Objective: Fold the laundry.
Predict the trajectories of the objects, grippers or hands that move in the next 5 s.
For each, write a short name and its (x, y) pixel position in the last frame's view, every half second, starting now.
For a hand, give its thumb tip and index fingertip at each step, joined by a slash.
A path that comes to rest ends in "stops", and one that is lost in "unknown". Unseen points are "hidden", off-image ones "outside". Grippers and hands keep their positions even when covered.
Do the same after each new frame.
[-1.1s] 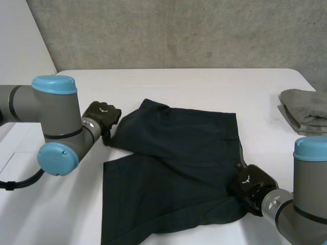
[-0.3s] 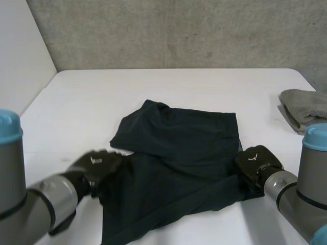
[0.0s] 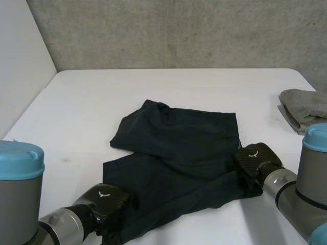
dark shorts: (173, 166) (177, 164) (184, 152) (191, 143) (199, 146) (206, 149) (207, 154) (205, 160) (203, 166) (200, 166) (198, 165)
left gloved robot hand: (115, 240)/(132, 205) (112, 220)/(126, 191) (129, 158)/(138, 137) (142, 113)/(148, 96) (139, 132)/(147, 103) (135, 152)/(146, 110) (143, 164)/(154, 118) (160, 170)/(169, 126) (177, 176)/(183, 134) (168, 156)/(185, 106) (161, 141)/(188, 86)
right gloved robot hand: (244, 179)/(234, 159) (253, 184)/(244, 165) (247, 148)/(241, 133) (245, 122)/(240, 110) (259, 137)/(253, 122) (273, 151)/(266, 134) (265, 161)/(256, 138) (243, 168)/(231, 137) (221, 175)/(207, 136) (227, 188)/(208, 143) (228, 201)/(207, 150)

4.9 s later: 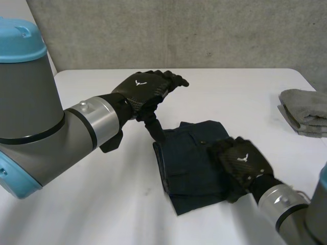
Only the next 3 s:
dark shorts: (198, 165) (196, 163) (194, 158) (213, 129) (261, 68) (298, 93) (305, 104)
left gloved robot hand: (161, 140)/(188, 85) (162, 144)/(188, 89) (161, 145)/(187, 89) (162, 144)/(188, 87) (168, 146)/(198, 88) (170, 150)/(200, 94) (170, 150)/(199, 93)
right gloved robot hand: (231, 200)/(208, 148) (222, 195)/(203, 154) (218, 177)/(204, 148) (234, 137)/(224, 113) (280, 62)/(272, 38) outside outside

